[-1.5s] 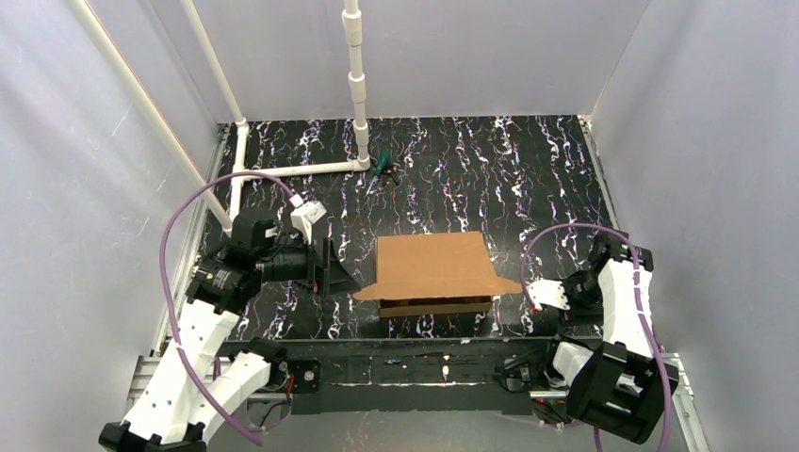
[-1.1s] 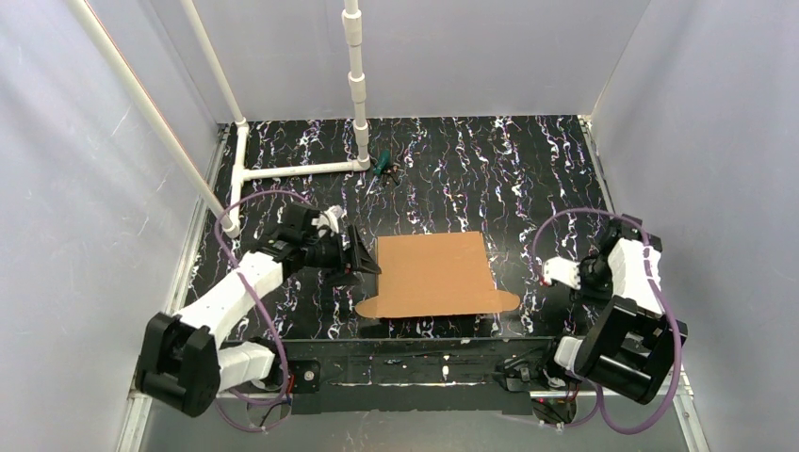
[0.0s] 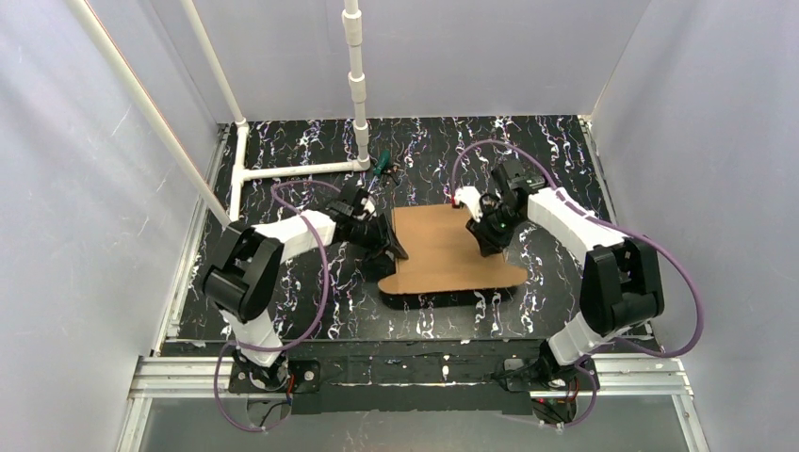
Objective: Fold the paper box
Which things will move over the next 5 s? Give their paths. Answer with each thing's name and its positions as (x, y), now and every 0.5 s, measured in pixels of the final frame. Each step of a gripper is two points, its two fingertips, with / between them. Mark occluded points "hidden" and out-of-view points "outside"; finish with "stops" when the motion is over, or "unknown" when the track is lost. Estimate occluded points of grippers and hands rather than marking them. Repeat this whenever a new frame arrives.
brown cardboard box: (447, 252) (447, 244) (447, 235) stops
robot's left gripper: (396, 264)/(406, 259) (357, 223)/(383, 213) (356, 270)/(365, 266) (378, 283)/(385, 280) (384, 281)/(391, 279) (367, 255)/(390, 254) (379, 247)/(399, 251) (383, 254)/(401, 257) (393, 254)/(405, 255) stops
robot's right gripper: (481, 255)/(485, 249) (475, 278)/(470, 243) (513, 242)/(514, 238) (506, 262)/(508, 259) (505, 267)/(507, 263) (504, 257)/(510, 240) (501, 256)/(504, 251) (499, 262)/(502, 257) stops

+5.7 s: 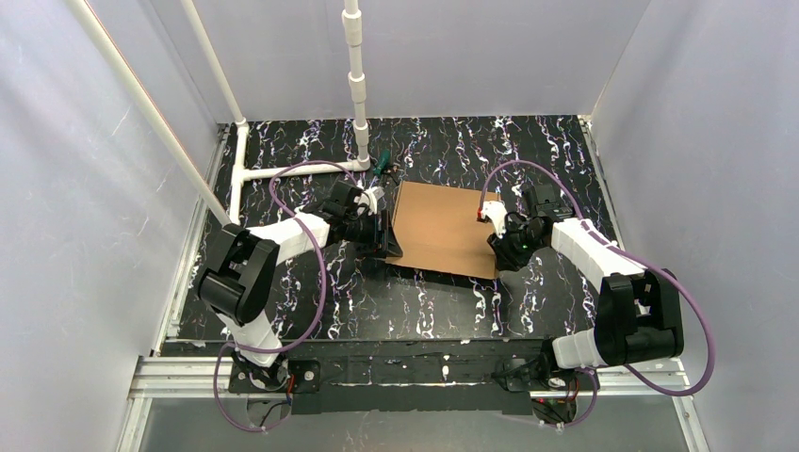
robot's left gripper: (391, 256)/(402, 255) (391, 254)/(402, 254) (390, 254)/(401, 254) (381, 248)/(398, 247) (379, 227)/(396, 218) (390, 240)/(404, 231) (366, 234)/(383, 224) (347, 263)/(361, 241) (354, 264)/(365, 243) (358, 224)/(373, 211) (364, 186)/(376, 180)
robot's right gripper: (497, 268)/(501, 262) (502, 256)/(507, 248) (493, 260)/(497, 252) (492, 243)/(503, 229) (486, 229)/(504, 228) (485, 230)/(494, 233) (475, 250)/(487, 218) (457, 294)/(452, 260) (470, 264)/(470, 256) (503, 260)/(503, 252) (488, 270)/(488, 248)

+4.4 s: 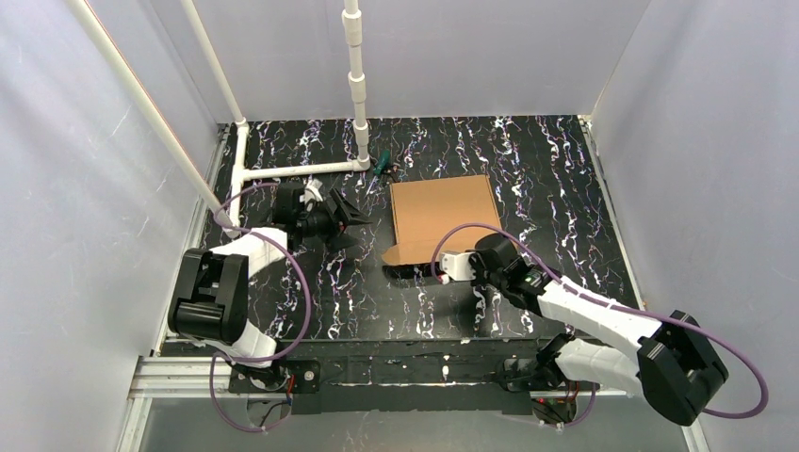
brown cardboard box: (446, 224) (446, 224) (448, 223) (462, 217) (477, 211) (484, 209) (484, 208) (482, 206) (485, 206) (491, 207) (498, 207)
robot's left gripper: (359, 240)/(372, 224) (357, 191)/(377, 183) (373, 200)/(373, 200) (422, 240)/(422, 240) (426, 256)/(429, 256) (396, 205)/(414, 200) (407, 200)/(425, 195) (406, 191)/(427, 186) (410, 193)/(429, 187) (423, 194)/(442, 190) (428, 199)/(445, 191)
robot's right gripper: (492, 257)/(492, 250) (488, 274)/(488, 245) (500, 300)/(500, 300) (531, 237)/(533, 236) (529, 237)/(544, 231) (514, 242)/(532, 253) (517, 222)/(525, 237) (518, 228)/(518, 229) (533, 229)/(533, 229) (534, 236)/(534, 236) (533, 238)/(533, 238)

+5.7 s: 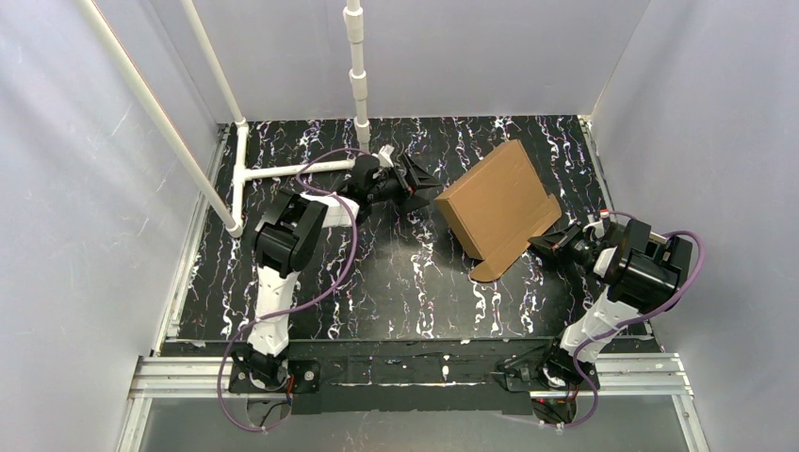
brown cardboard box: (498, 207) (498, 207) (499, 207) (501, 206) (502, 206) (495, 203) (479, 193) (450, 175) (435, 198) (435, 218) (436, 237)
robot's left gripper: (430, 199)/(442, 184) (435, 184)/(442, 168) (446, 198)/(455, 187) (450, 212)/(462, 207) (465, 217)/(485, 220) (465, 212)/(480, 216) (432, 194)/(447, 198) (403, 173)/(420, 192) (414, 199)/(418, 220) (428, 225)/(430, 245) (432, 264)/(434, 299)
robot's right gripper: (531, 239)/(531, 239) (531, 239)/(531, 239) (531, 240)/(531, 240) (530, 239)/(530, 239) (530, 240)/(530, 240) (530, 235)/(531, 239) (532, 222)/(537, 231) (536, 222)/(543, 226) (534, 228)/(541, 232) stops

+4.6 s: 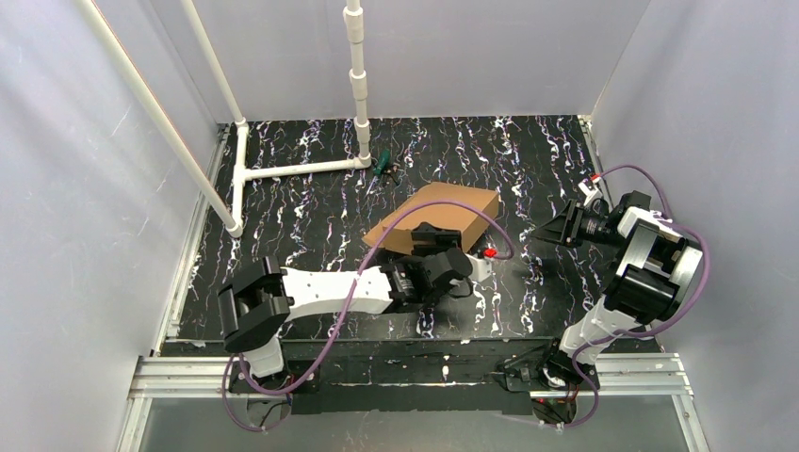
brown cardboard box: (436, 221) (436, 240) (437, 246) (439, 248) (443, 250) (446, 249) (442, 248) (442, 248) (442, 248) (442, 248) (449, 253)
robot's left gripper: (428, 224)/(430, 245) (432, 263)/(434, 298) (436, 297)/(447, 336) (383, 261)/(384, 261) (415, 278)/(415, 278) (429, 276)/(431, 277) (336, 255)/(366, 254) (346, 252)/(369, 243) (358, 244)/(372, 240) (365, 235)/(373, 234) (374, 236)/(374, 236)
robot's right gripper: (532, 231)/(538, 235) (532, 232)/(538, 235) (530, 237)/(534, 237) (497, 238)/(497, 238) (488, 229)/(488, 229) (484, 207)/(484, 207) (467, 189)/(487, 161) (433, 229)/(445, 205) (431, 236)/(441, 213) stops

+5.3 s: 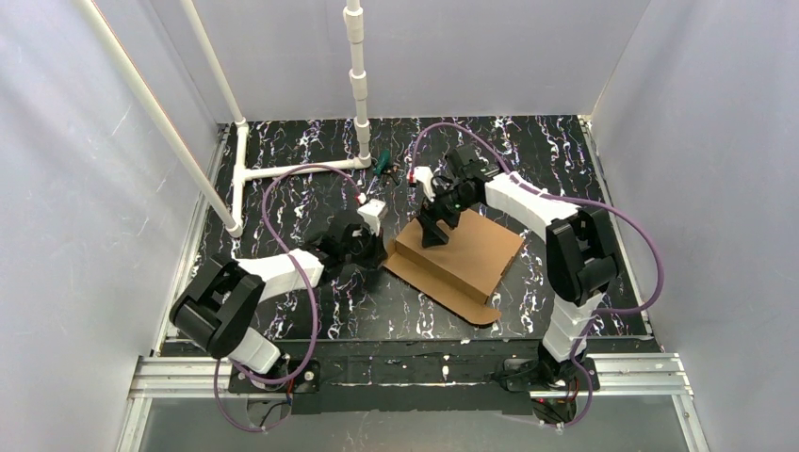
robot's right gripper: (423, 245)/(431, 222) (414, 238)/(426, 216) (434, 217)/(450, 199) (445, 204)/(463, 197) stops

